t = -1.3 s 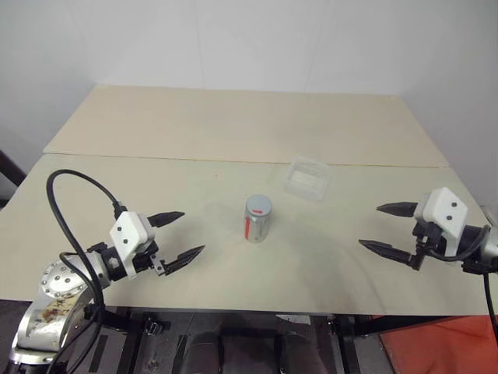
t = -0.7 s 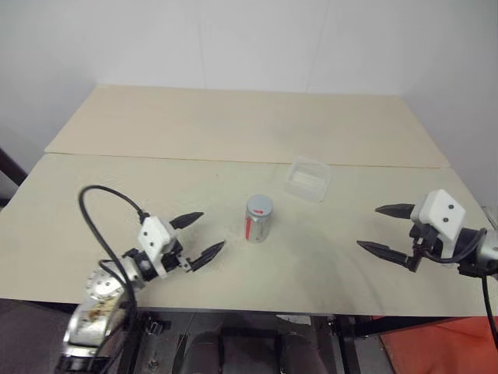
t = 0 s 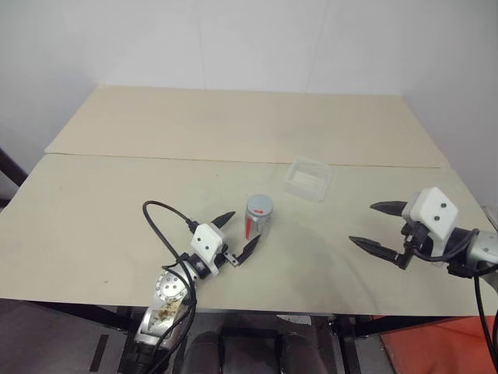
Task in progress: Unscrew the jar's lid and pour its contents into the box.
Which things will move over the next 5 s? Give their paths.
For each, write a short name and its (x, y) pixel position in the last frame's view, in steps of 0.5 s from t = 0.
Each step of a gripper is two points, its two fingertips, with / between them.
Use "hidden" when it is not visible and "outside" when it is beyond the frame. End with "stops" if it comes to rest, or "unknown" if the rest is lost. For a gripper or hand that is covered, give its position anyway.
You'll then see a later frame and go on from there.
silver jar with red stripe: (258, 221) (255, 219) (252, 216) (246, 213) (243, 203) (244, 205) (246, 208) (247, 210) (247, 213) (252, 214) (253, 209)
gray lid with red arrow: (260, 206) (257, 203) (254, 201) (247, 199) (243, 188) (244, 190) (246, 193) (247, 196) (249, 198) (254, 199) (254, 195)
left gripper: (236, 211)/(261, 235) (239, 209)/(261, 228) (243, 206)/(262, 221) (241, 203)/(258, 215) (237, 196)/(254, 210) (239, 197)/(256, 213) (240, 199)/(258, 215) (242, 202)/(261, 218) (243, 204)/(261, 221) (247, 205)/(266, 223) (248, 201)/(267, 218)
right gripper: (369, 206)/(349, 237) (359, 201)/(337, 231) (349, 196)/(326, 226) (319, 183)/(295, 210) (259, 175)/(234, 201) (254, 176)/(233, 202) (249, 178)/(231, 202) (244, 180)/(231, 205) (236, 186)/(240, 212) (240, 182)/(251, 214) (256, 163)/(252, 199)

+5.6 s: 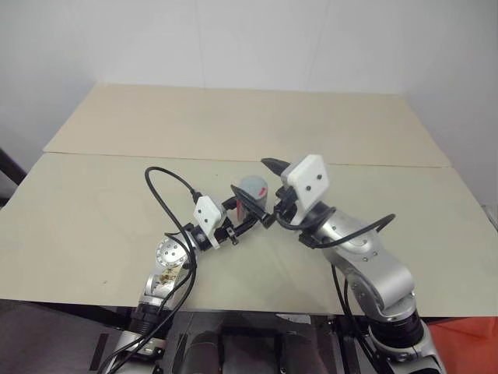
right gripper: (261, 160)/(230, 185) (259, 165)/(228, 186) (257, 170)/(231, 190) (255, 176)/(234, 193) (244, 179)/(237, 203) (239, 178)/(242, 210) (244, 173)/(253, 213) (261, 164)/(260, 205) (252, 163)/(239, 201) (251, 164)/(234, 199) (260, 171)/(245, 206)

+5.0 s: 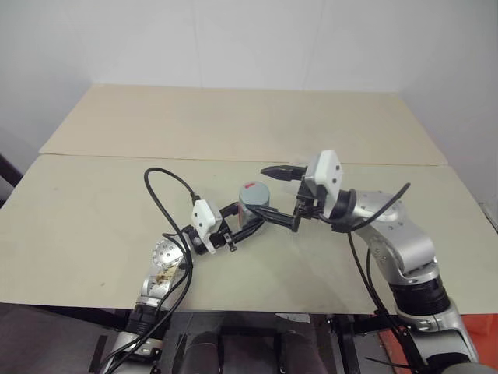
gray lid with red arrow: (254, 194) (251, 192) (252, 191) (254, 191) (256, 191) (256, 191) (256, 192) (257, 192) (256, 191) (256, 184) (297, 201)
right gripper: (260, 171)/(245, 206) (283, 167)/(265, 199) (274, 168)/(256, 200) (265, 169)/(246, 201) (261, 171)/(244, 203) (272, 177)/(256, 211) (278, 182)/(264, 218) (263, 172)/(246, 204) (258, 177)/(245, 203) (258, 170)/(245, 195) (302, 190)/(286, 207)

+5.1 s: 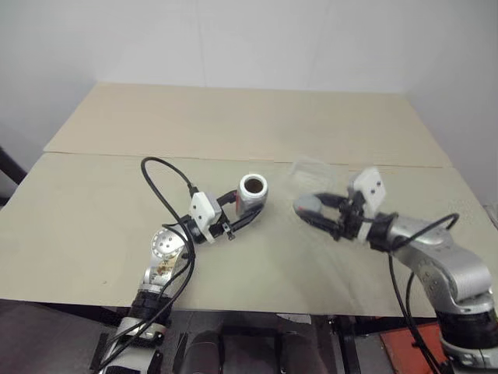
silver jar with red stripe: (251, 197) (258, 173) (266, 148) (281, 141) (298, 144) (297, 138) (282, 122) (251, 163) (240, 172) stops
gray lid with red arrow: (307, 206) (317, 235) (319, 248) stops
left gripper: (244, 190)/(264, 206) (249, 168)/(266, 183) (255, 145)/(271, 158) (279, 148)/(289, 135) (292, 148)/(309, 138) (289, 138)/(306, 136) (275, 116)/(289, 131) (240, 160)/(262, 164) (230, 168)/(251, 173) (228, 172)/(251, 178) (225, 177)/(251, 184)
right gripper: (313, 196)/(296, 210) (327, 213)/(307, 229) (335, 211)/(310, 231) (333, 212)/(305, 229) (336, 216)/(304, 230) (338, 220)/(306, 232) (337, 215)/(305, 228) (322, 208)/(293, 224) (314, 210)/(286, 227) stops

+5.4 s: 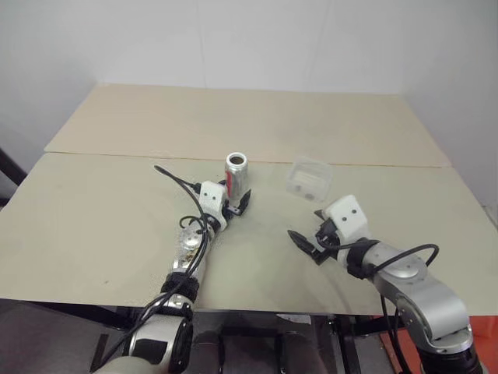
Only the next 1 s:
left gripper: (223, 181)/(251, 189) (206, 185)/(232, 201) (197, 199)/(219, 223)
right gripper: (314, 212)/(287, 230) (313, 211)/(288, 232) (335, 218)/(317, 247)

